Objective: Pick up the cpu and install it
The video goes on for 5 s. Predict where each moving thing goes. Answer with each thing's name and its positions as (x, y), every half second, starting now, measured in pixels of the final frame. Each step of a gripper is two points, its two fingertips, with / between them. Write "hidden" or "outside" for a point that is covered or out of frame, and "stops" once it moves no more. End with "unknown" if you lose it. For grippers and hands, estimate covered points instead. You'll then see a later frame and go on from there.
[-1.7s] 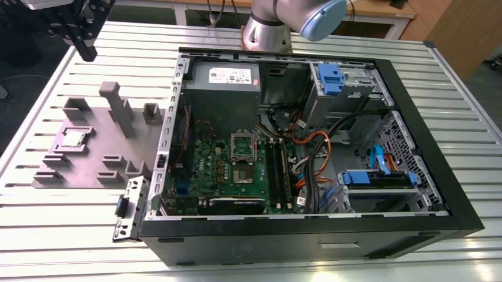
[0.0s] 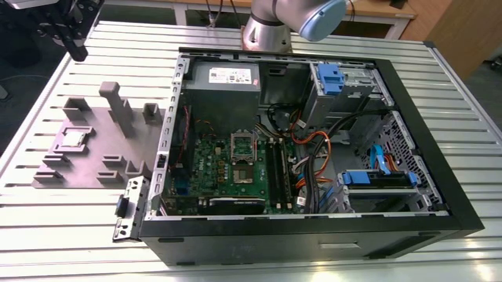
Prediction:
gripper: (84, 63)/(84, 63) (82, 63)/(81, 63) (80, 63)/(80, 63) (79, 63)/(78, 63) (71, 63)/(70, 63) (58, 65)/(58, 65) (46, 67)/(46, 67) (34, 70)/(33, 70) (28, 70)/(28, 70) stops

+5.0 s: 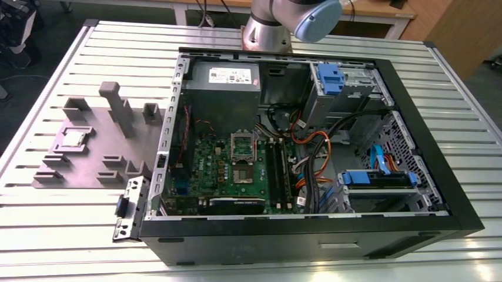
gripper: (28, 70)/(28, 70) (28, 70)/(28, 70) (33, 71)/(23, 70) (40, 70)/(15, 69) (41, 70)/(12, 69) (41, 71)/(12, 70) (42, 74)/(13, 73) (42, 75)/(13, 74) (43, 75)/(13, 75) (46, 76)/(12, 76) (47, 78)/(13, 78)

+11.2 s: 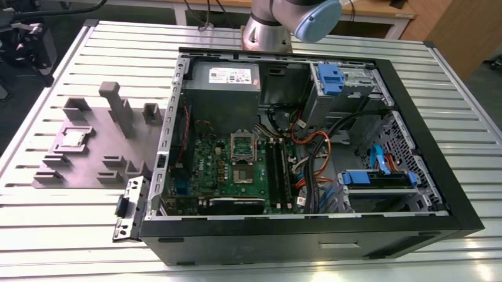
gripper: (53, 89)/(21, 89) (56, 93)/(24, 93) (58, 96)/(26, 96) (61, 99)/(30, 100) (62, 101)/(31, 102) (62, 101)/(31, 102) (62, 102)/(32, 102) (63, 103)/(33, 103) (64, 104)/(34, 105) stops

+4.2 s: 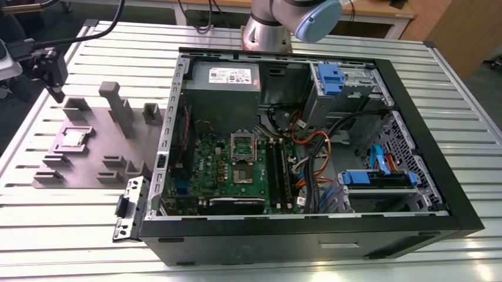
gripper: (65, 105)/(34, 105) (66, 106)/(36, 107) (67, 107)/(37, 108) (68, 108)/(38, 109) (69, 110)/(40, 111) (72, 113)/(42, 114) (74, 116)/(45, 117) (76, 119)/(48, 120) stops

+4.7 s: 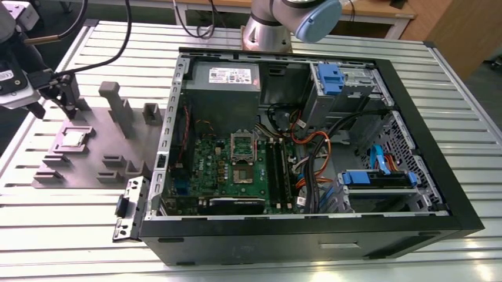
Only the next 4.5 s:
gripper: (77, 120)/(49, 120) (77, 121)/(49, 121) (78, 122)/(51, 122) (80, 126)/(52, 126) (82, 132)/(56, 132) (87, 135)/(60, 135) (89, 137)/(63, 137) (90, 140)/(64, 140) stops

